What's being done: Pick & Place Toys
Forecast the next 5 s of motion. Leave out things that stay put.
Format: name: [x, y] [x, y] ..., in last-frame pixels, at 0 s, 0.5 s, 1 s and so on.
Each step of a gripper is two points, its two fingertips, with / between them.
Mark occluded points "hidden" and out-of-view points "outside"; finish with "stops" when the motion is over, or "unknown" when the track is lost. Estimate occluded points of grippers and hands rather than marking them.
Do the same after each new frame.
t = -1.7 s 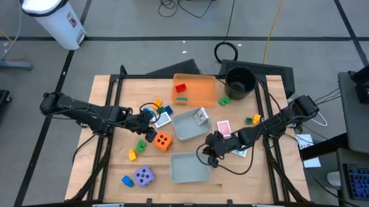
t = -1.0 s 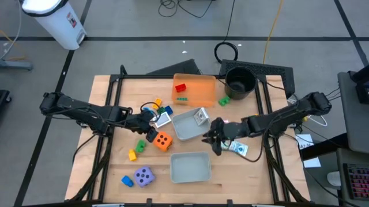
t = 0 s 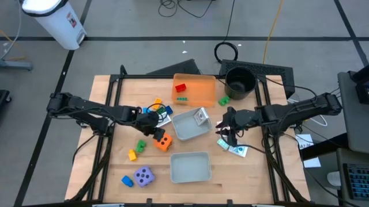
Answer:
orange foam die: [163, 141] [163, 141] [164, 142] [167, 144] [170, 145] [166, 143] [162, 141] [160, 139] [164, 137] [168, 136] [173, 142]
robot's left gripper: [157, 134]/[163, 137] [156, 135]/[165, 139] [154, 134]/[164, 139] [161, 139]/[170, 144] [161, 143]/[169, 147] [162, 142]/[167, 146] [155, 135]/[159, 138] [155, 136]/[158, 138] [153, 133]/[157, 134] [160, 127]/[163, 129] [172, 139]/[175, 142]

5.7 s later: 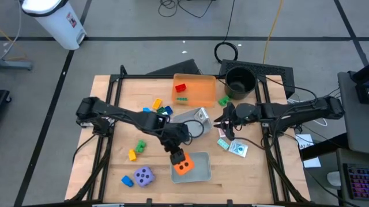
robot's left gripper: [181, 156]/[183, 161] [180, 158]/[181, 163] [181, 156]/[181, 161] [181, 156]/[181, 161] [181, 160]/[182, 164] [181, 160]/[181, 164] [181, 158]/[181, 165] [180, 159]/[182, 165] [175, 139]/[178, 146] [158, 105]/[163, 111] [158, 107]/[164, 112]
robot's right gripper: [214, 125]/[214, 122] [218, 116]/[219, 113] [220, 119]/[221, 115] [220, 119]/[221, 116] [220, 119]/[221, 116] [220, 119]/[221, 116] [220, 119]/[221, 116] [220, 119]/[221, 116] [219, 118]/[220, 115] [217, 121]/[218, 118] [217, 121]/[218, 118]

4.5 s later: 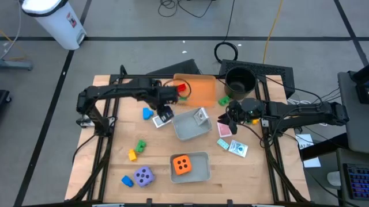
light blue toy block: [148, 113] [148, 113] [148, 113] [148, 113] [148, 113] [149, 113] [149, 112] [151, 105] [161, 91] [175, 86] [184, 87]
robot's left gripper: [158, 105]/[163, 111] [158, 107]/[164, 112] [144, 116]/[150, 117] [140, 117]/[146, 118] [144, 112]/[149, 113] [147, 114]/[152, 114] [150, 114]/[152, 114] [154, 110]/[154, 110] [163, 89]/[163, 89] [184, 90]/[184, 90] [189, 90]/[189, 91]
robot's right gripper: [217, 121]/[218, 118] [217, 121]/[218, 118] [214, 111]/[215, 108] [215, 98]/[217, 96] [213, 96]/[214, 95] [212, 97]/[213, 95] [212, 97]/[213, 95] [212, 96]/[213, 94] [198, 96]/[197, 95] [183, 98]/[182, 96] [183, 92]/[181, 89]

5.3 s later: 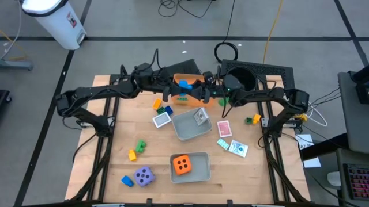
light blue toy block: [184, 87] [184, 85] [184, 84] [184, 84] [184, 84] [186, 81] [190, 75] [189, 72] [191, 68] [191, 75] [193, 85]
robot's left gripper: [189, 90]/[189, 91] [189, 88]/[189, 88] [189, 87]/[189, 87] [189, 88]/[189, 88] [189, 88]/[189, 90] [188, 85]/[187, 89] [184, 82]/[183, 85] [173, 72]/[172, 76] [168, 69]/[167, 73] stops
robot's right gripper: [184, 90]/[182, 87] [184, 91]/[182, 88] [184, 92]/[182, 89] [183, 91]/[182, 89] [183, 91]/[182, 89] [184, 88]/[183, 86] [187, 82]/[187, 80] [187, 80]/[187, 78] [191, 74]/[193, 71] [192, 80]/[194, 77] [195, 89]/[196, 86]

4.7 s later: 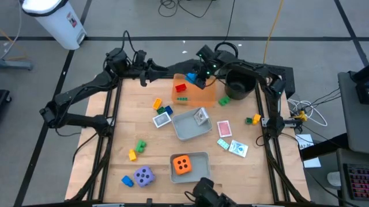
light blue toy block: [191, 78] [193, 89] [195, 96] [195, 97] stops
robot's left gripper: [169, 71]/[168, 74] [169, 71]/[168, 74] [169, 73]/[168, 76] [170, 75]/[169, 78] [171, 76]/[170, 79] [170, 74]/[169, 77] [160, 90]/[163, 93] [153, 95]/[158, 97] [153, 100]/[159, 102] stops
robot's right gripper: [194, 83]/[195, 80] [195, 93]/[195, 89] [200, 102]/[200, 98] [200, 102]/[200, 98] [200, 102]/[200, 97] [199, 98]/[199, 93] [191, 94]/[192, 89] [176, 98]/[177, 93] [175, 99]/[175, 94] [192, 94]/[193, 90] [196, 95]/[197, 92]

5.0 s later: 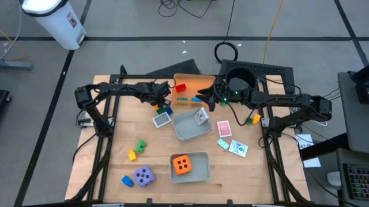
yellow toy block: [157, 103] [157, 103] [156, 103] [156, 103] [156, 103] hidden [179, 81] [187, 84] [190, 86] stops
robot's left gripper: [155, 101]/[161, 103] [155, 100]/[160, 102] [155, 102]/[160, 104] [155, 102]/[160, 104] [156, 99]/[160, 101] [171, 74]/[173, 76] [181, 78]/[183, 81] [190, 81]/[190, 83] [192, 82]/[192, 84] [192, 83]/[192, 85] [191, 79]/[191, 83]
robot's right gripper: [196, 95]/[197, 92] [196, 95]/[197, 92] [196, 95]/[197, 92] [196, 95]/[197, 92] [195, 95]/[197, 91] [195, 91]/[195, 88] [189, 91]/[189, 87] stops

